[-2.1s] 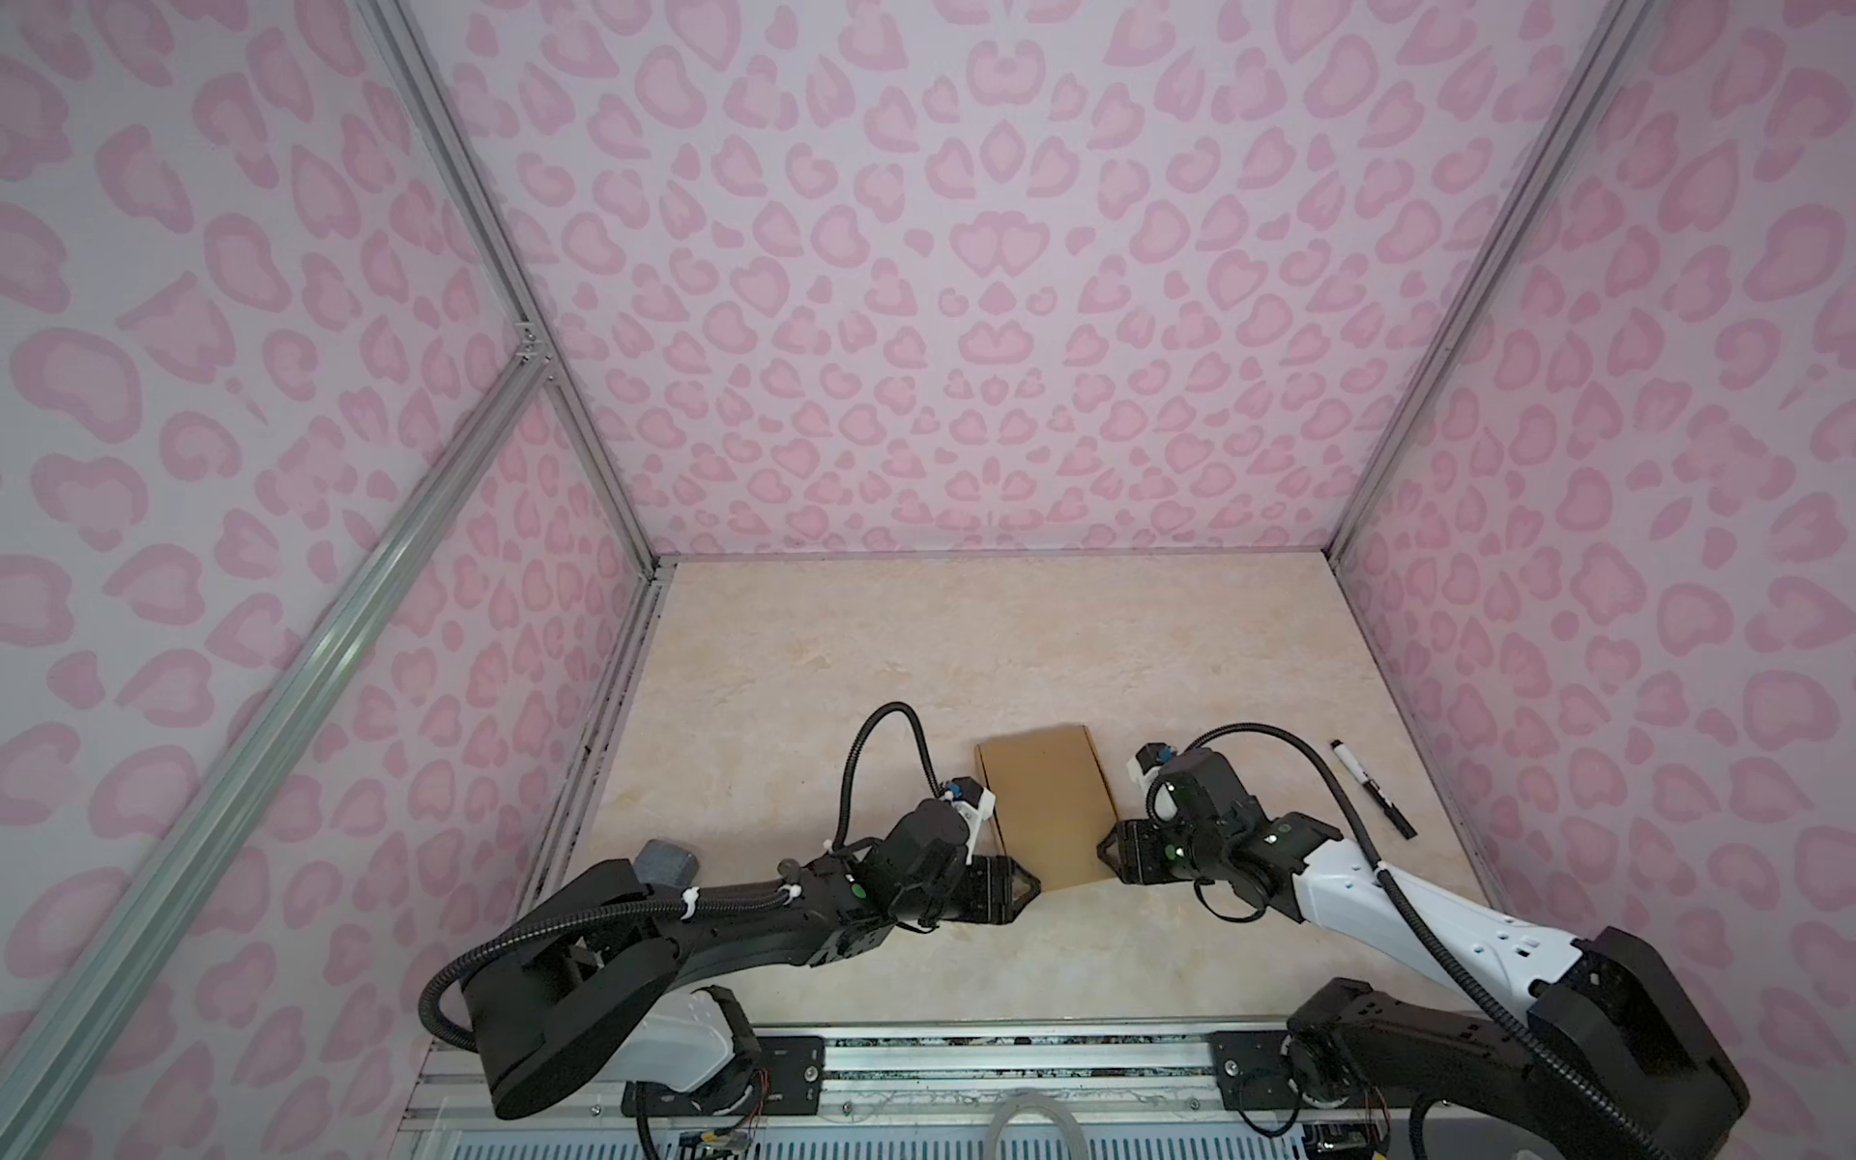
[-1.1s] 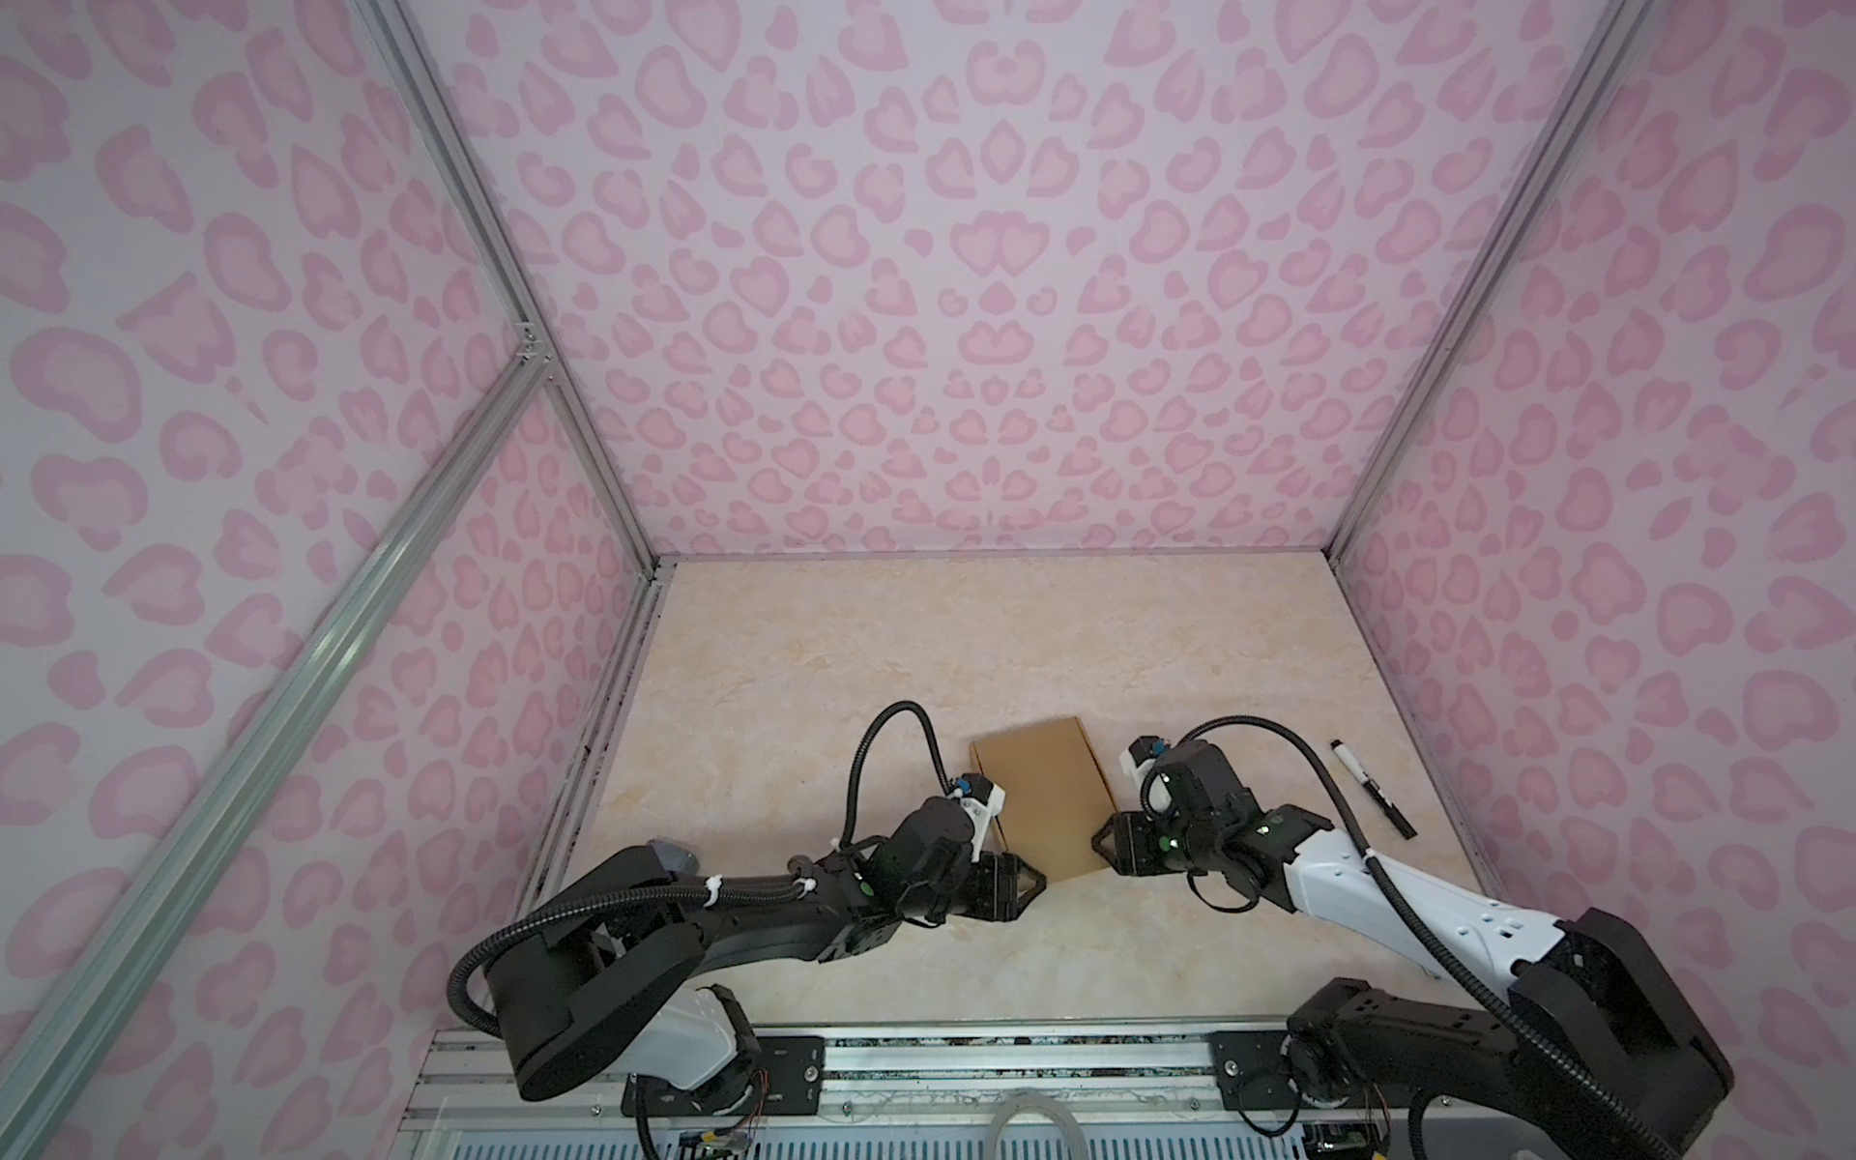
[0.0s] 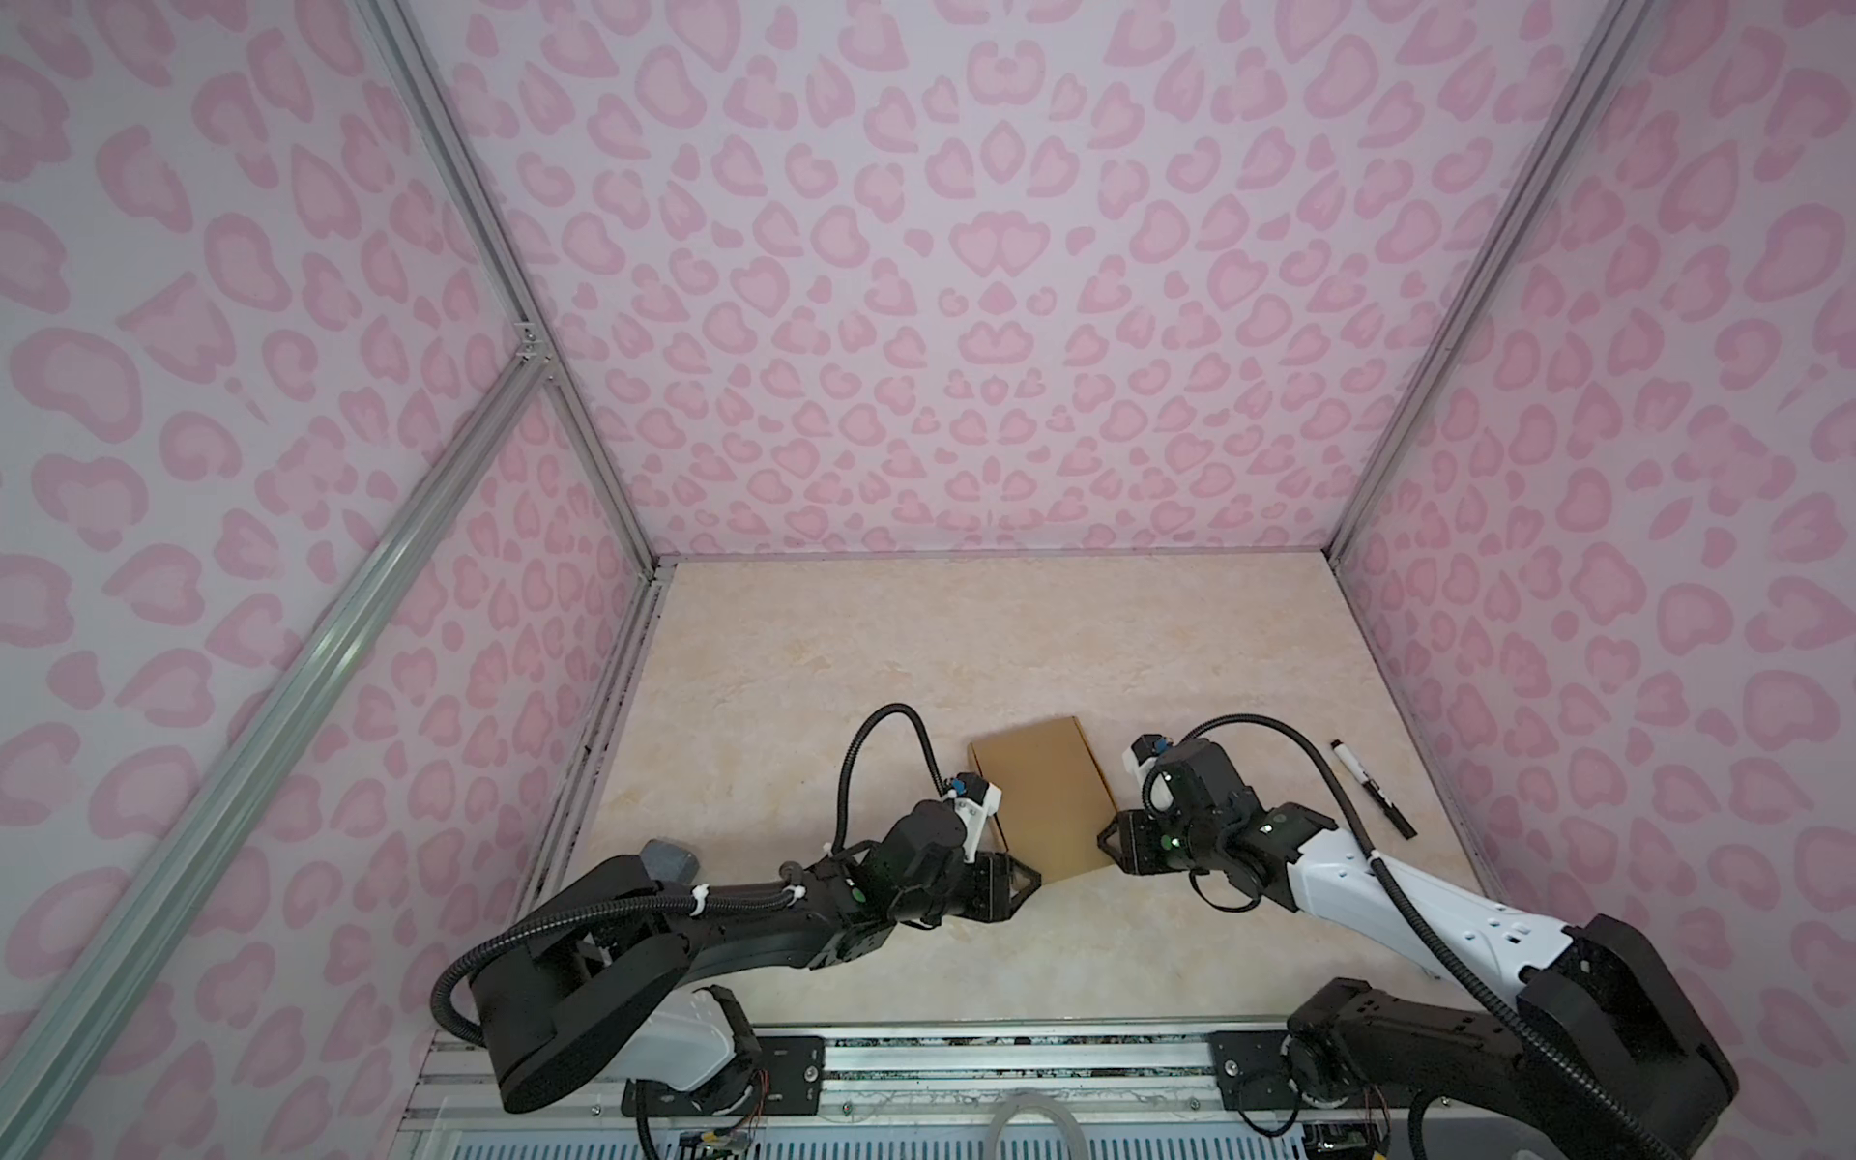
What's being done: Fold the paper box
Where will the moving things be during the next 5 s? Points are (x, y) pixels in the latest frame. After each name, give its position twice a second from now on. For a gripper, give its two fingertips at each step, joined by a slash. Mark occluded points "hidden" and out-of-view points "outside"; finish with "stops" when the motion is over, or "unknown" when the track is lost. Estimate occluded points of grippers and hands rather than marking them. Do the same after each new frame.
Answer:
robot's left gripper: (1015, 877)/(1041, 882) (1013, 869)/(1039, 875) (1000, 853)/(1026, 859) (986, 846)/(1014, 851) (994, 870)/(1021, 873) (1003, 872)/(1030, 874) (1007, 872)/(1034, 873) (1007, 874)/(1034, 875) (1008, 871)/(1034, 872) stops
robot's right gripper: (1099, 843)/(1123, 841) (1100, 844)/(1124, 842) (1102, 841)/(1129, 839) (1105, 822)/(1139, 819) (1091, 784)/(1126, 780) (1083, 787)/(1113, 784) (1080, 789)/(1107, 786) (1079, 792)/(1104, 790) (1078, 792)/(1103, 790) (1082, 796)/(1107, 794) (1096, 807)/(1128, 804)

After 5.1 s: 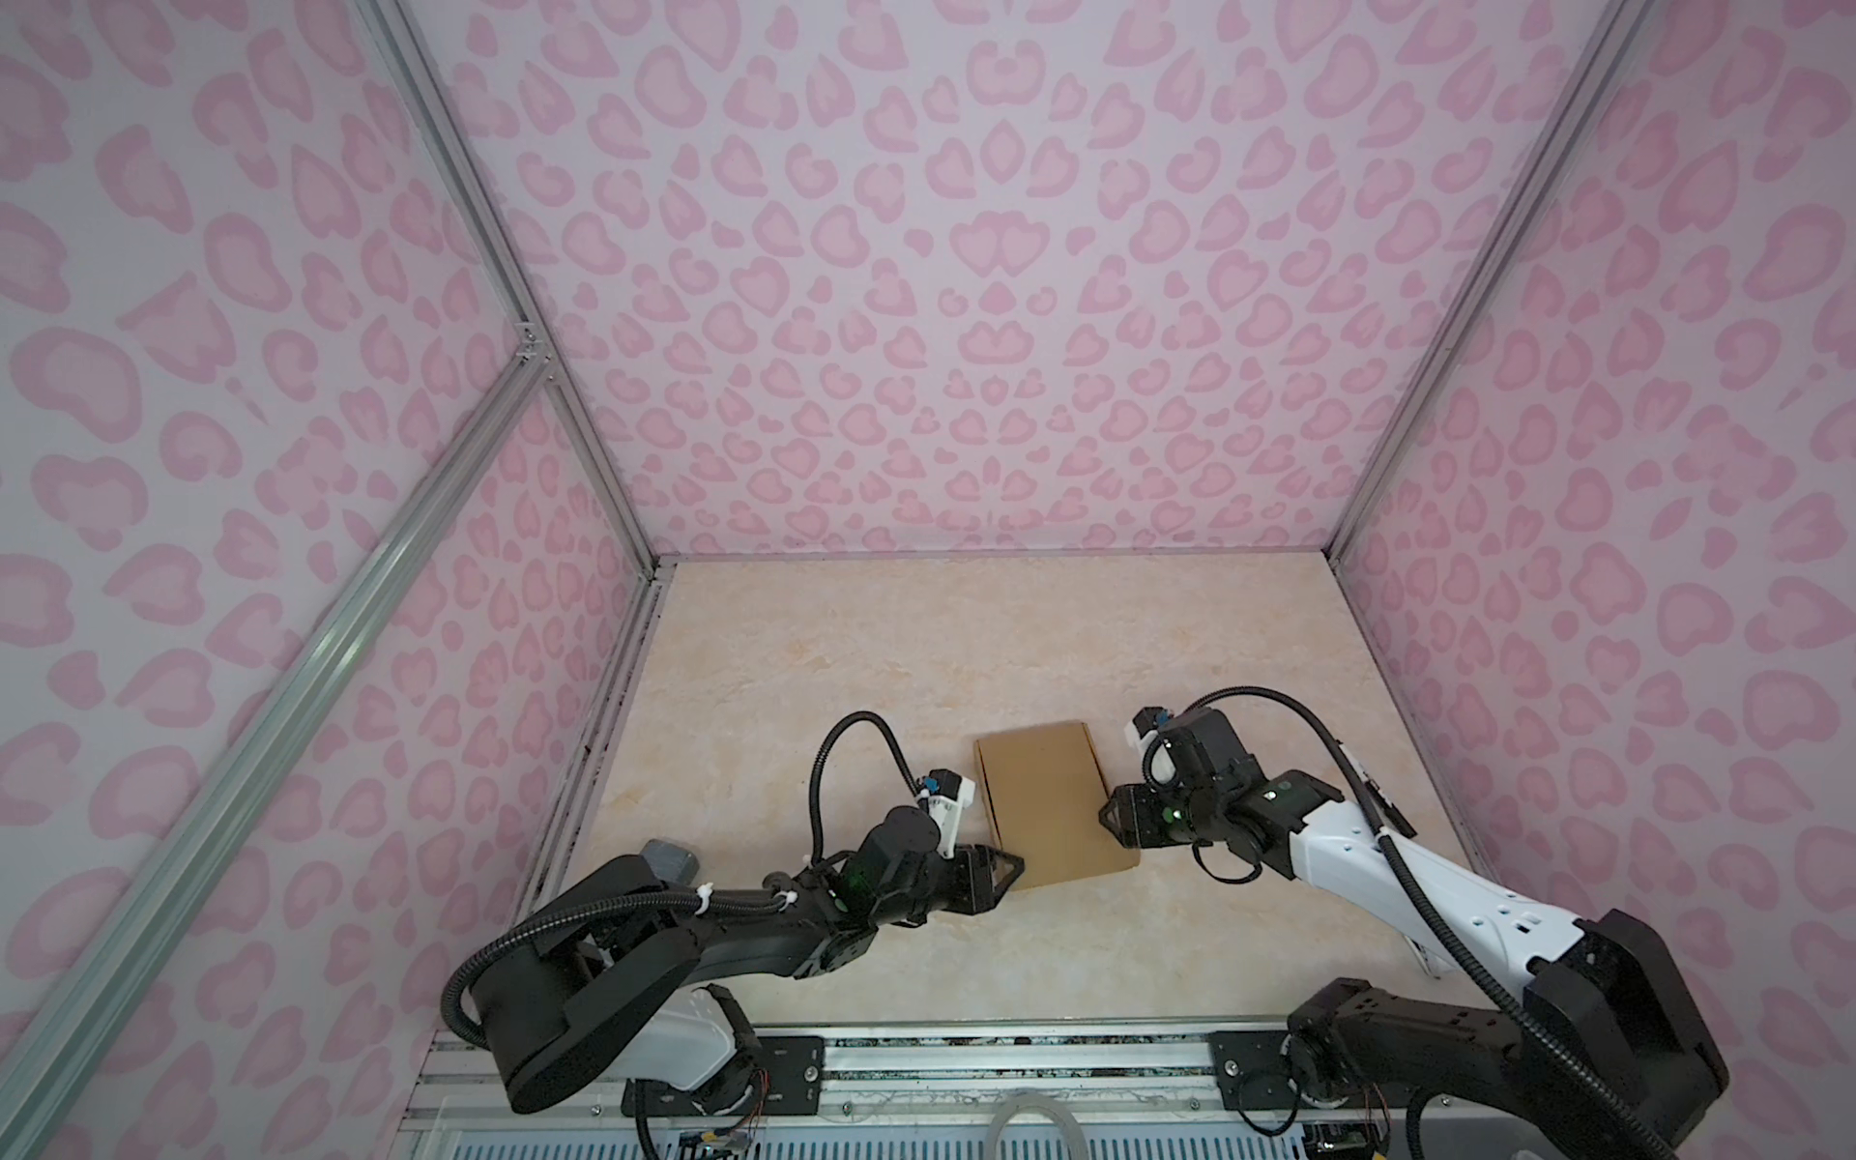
robot's left gripper: (996, 863)/(1023, 866) (998, 867)/(1024, 870) (1003, 867)/(1029, 869) (1004, 866)/(1029, 868) (1004, 865)/(1028, 867) (1004, 860)/(1028, 862) (999, 849)/(1025, 852) (981, 764)/(1013, 765) (983, 664)/(1018, 665) (992, 671)/(1025, 673) (1000, 695)/(1032, 697)
robot's right gripper: (1100, 819)/(1133, 816) (1100, 850)/(1131, 848) (1095, 846)/(1121, 845) (1096, 844)/(1118, 843) (1100, 840)/(1120, 839) (1100, 841)/(1120, 839) (1099, 837)/(1124, 834) (1101, 821)/(1126, 818) (1087, 866)/(1110, 862) (1061, 868)/(1083, 863) (1060, 867)/(1082, 863)

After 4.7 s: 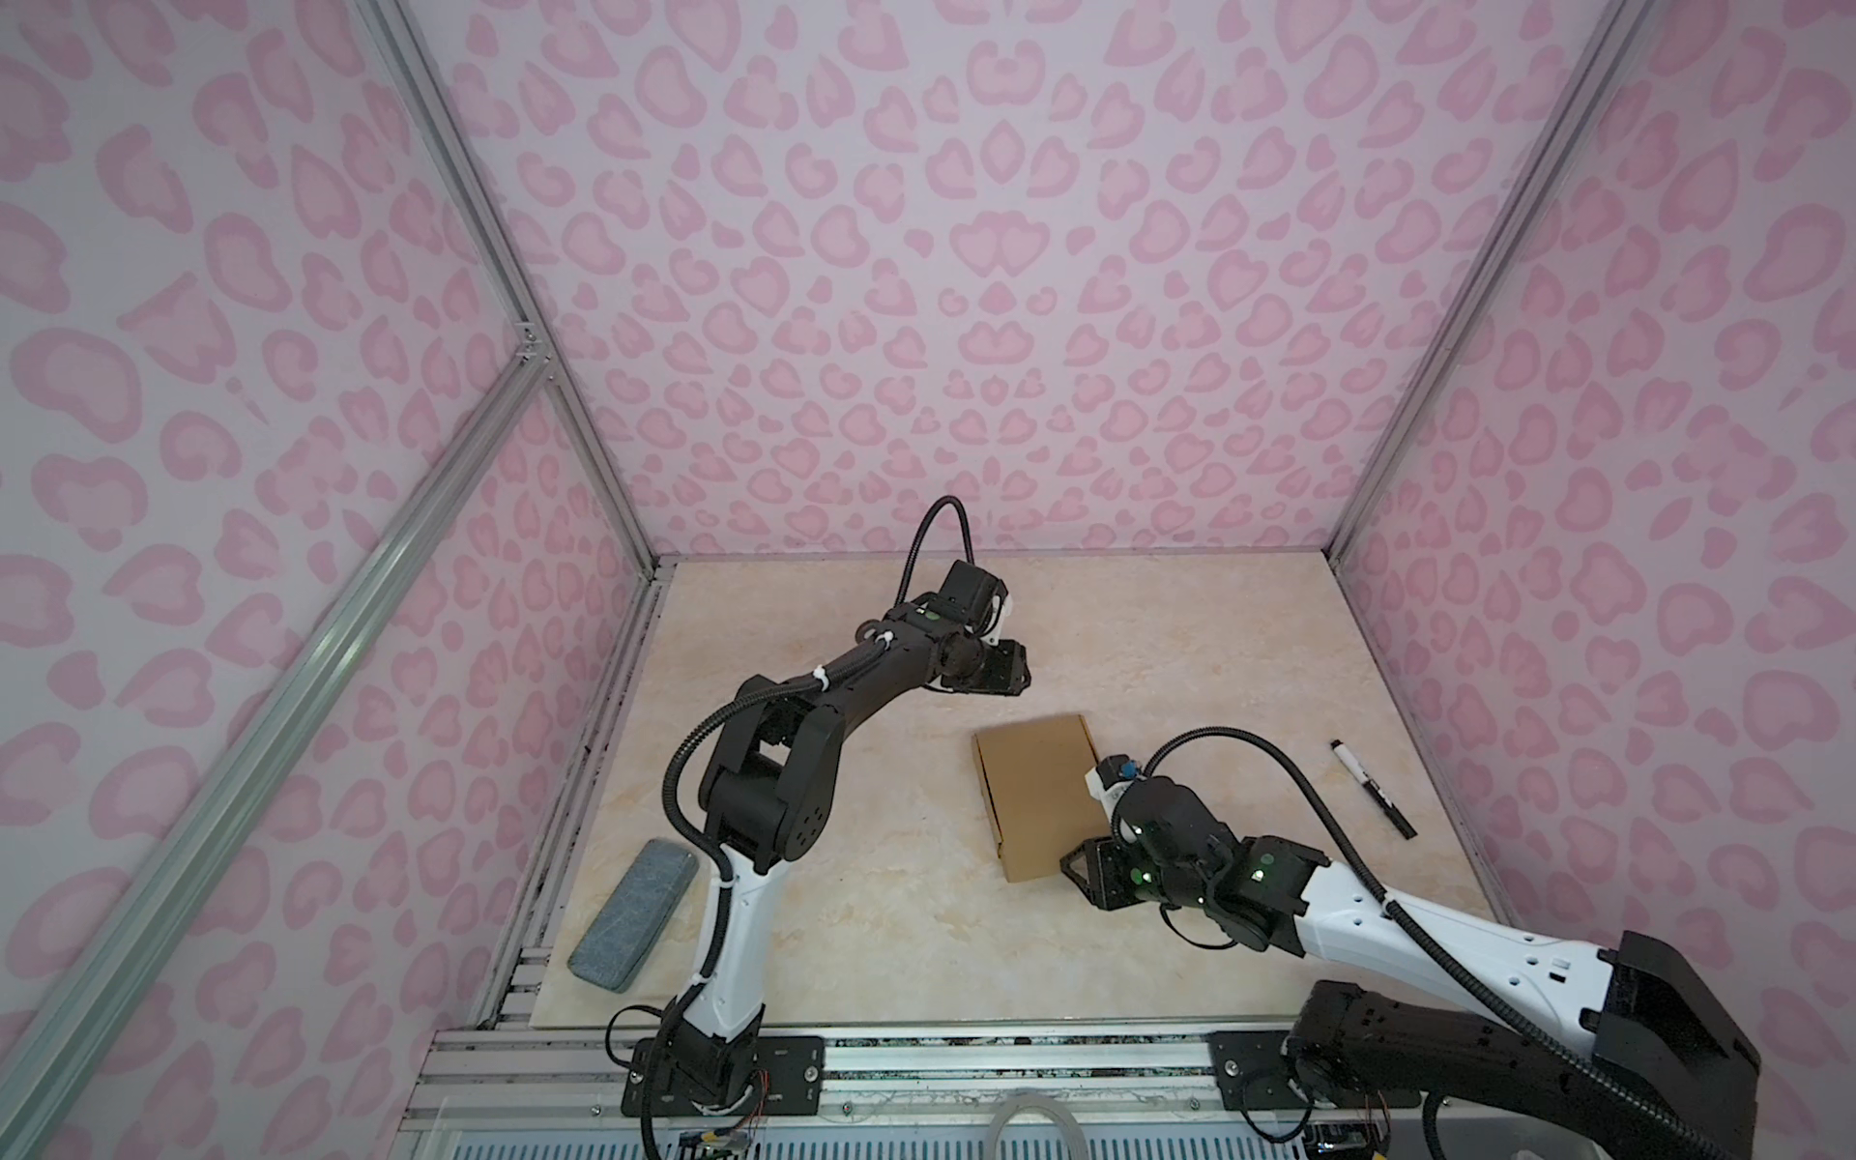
robot's left gripper: (997, 678)/(1030, 680) (1001, 700)/(1032, 701) (1001, 710)/(1032, 712) (1006, 713)/(1036, 714) (1016, 715)/(1045, 717) stops

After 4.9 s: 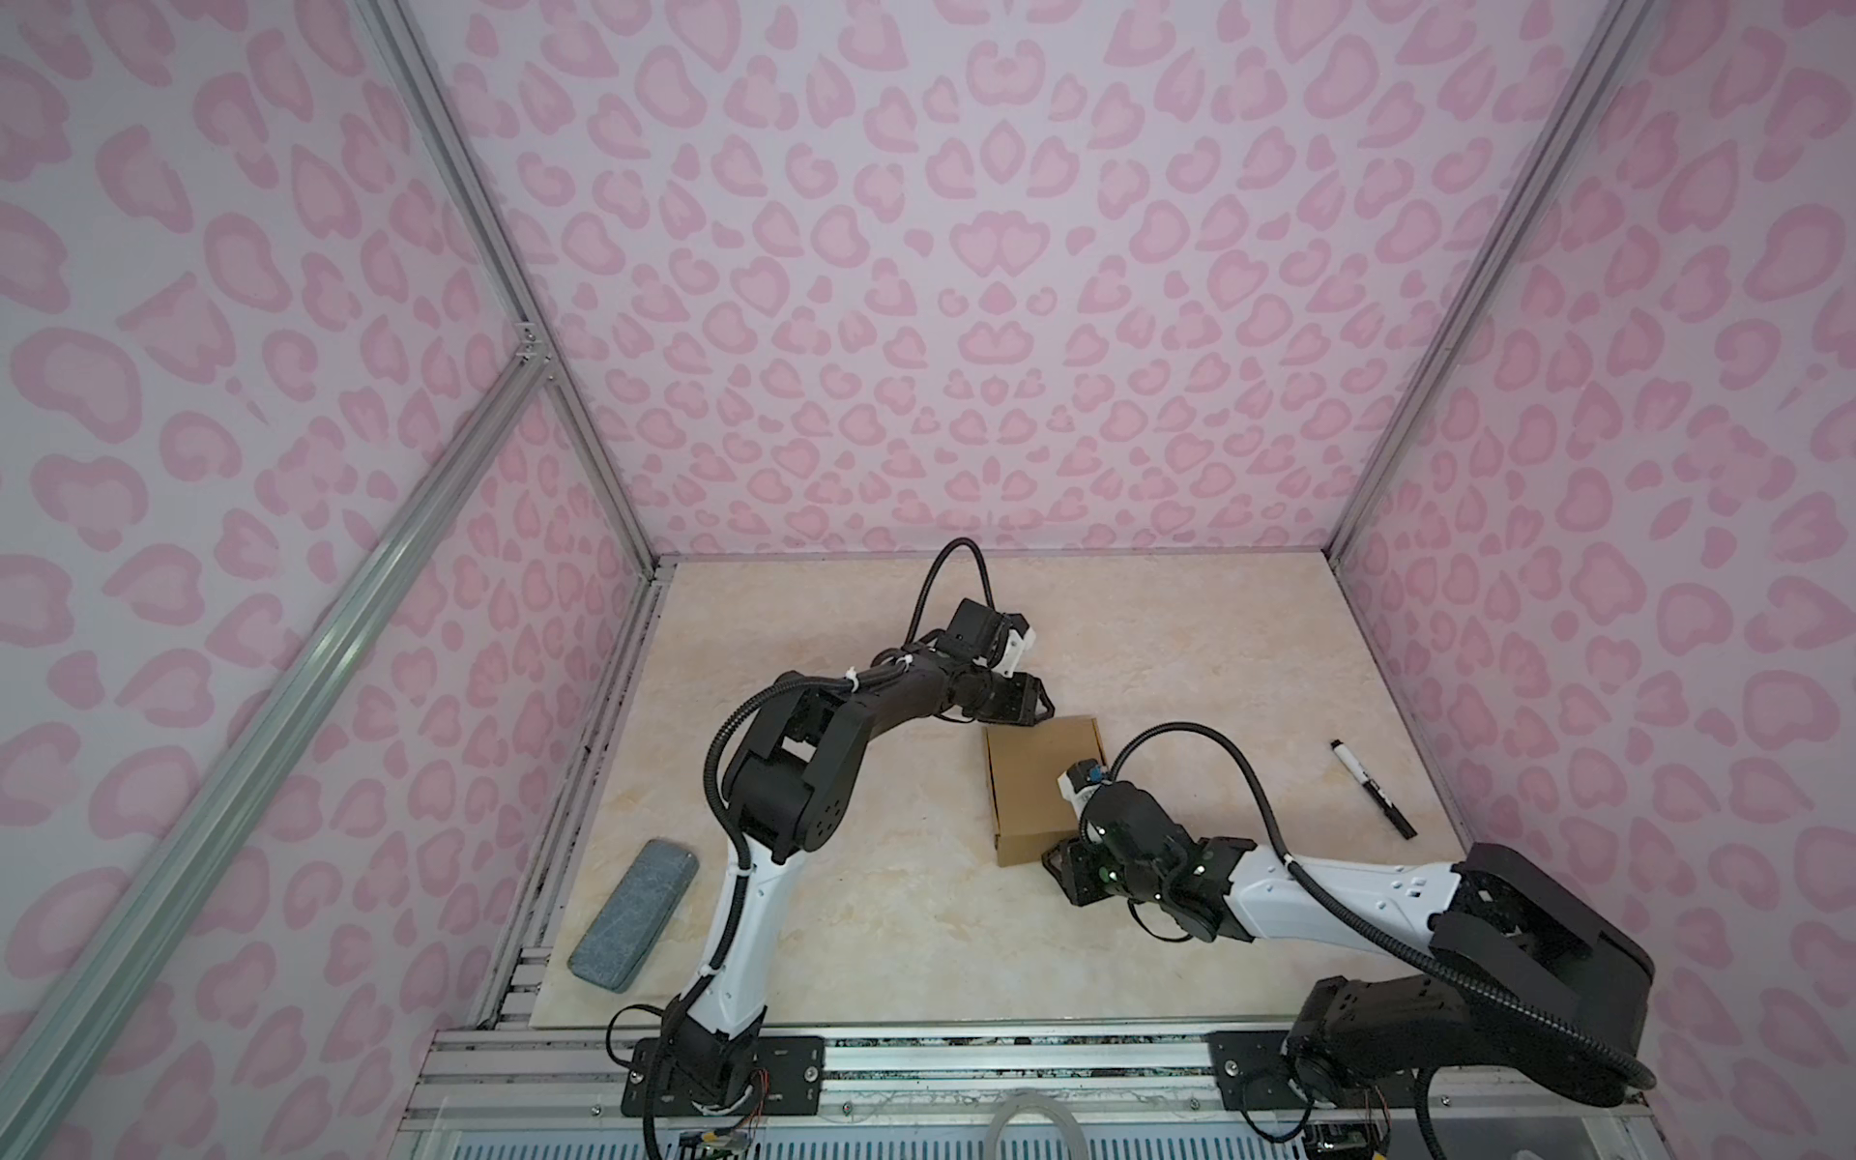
robot's right gripper: (1045, 859)/(1065, 853) (1044, 852)/(1063, 846) (1074, 840)/(1094, 835) (1130, 855)/(1148, 855) (1123, 853)/(1139, 854) (1115, 846)/(1129, 846) (1080, 868)/(1095, 866) (1019, 879)/(1033, 876) (1007, 877)/(1023, 872) (986, 888)/(1004, 880) (977, 887)/(995, 879)

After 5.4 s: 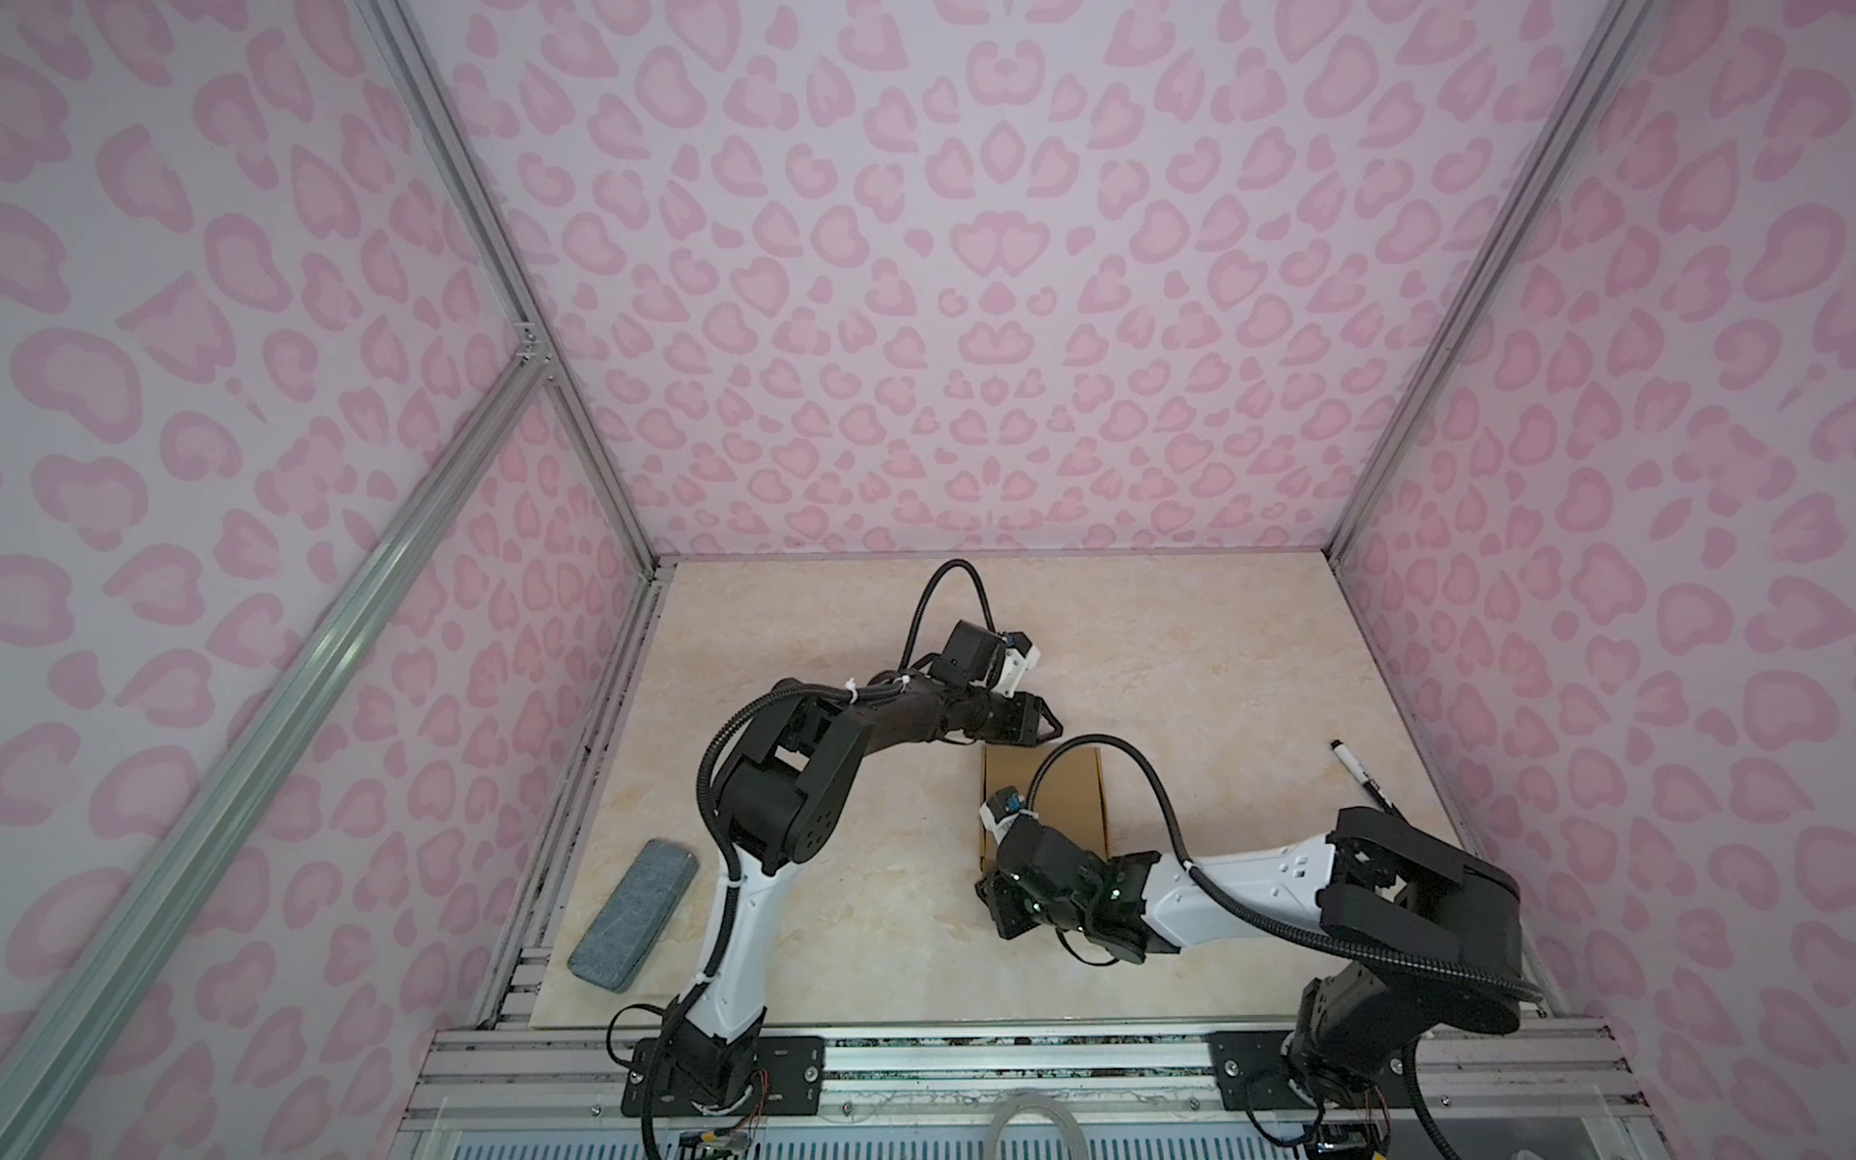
robot's left gripper: (1035, 739)/(1060, 741) (1031, 735)/(1057, 737) (1013, 736)/(1051, 736) (958, 704)/(1013, 702) (853, 647)/(923, 646) (686, 731)/(759, 704) (674, 748)/(744, 723) (712, 718)/(781, 708) (692, 725)/(763, 707) stops
robot's right gripper: (981, 885)/(997, 878) (995, 878)/(1011, 871) (990, 860)/(1006, 851) (1052, 773)/(1075, 767) (1172, 684)/(1240, 699) (1267, 688)/(1347, 712) (1269, 714)/(1343, 739) (1241, 708)/(1315, 722) (1243, 702)/(1317, 717) (1240, 699)/(1313, 713) (1231, 699)/(1304, 709)

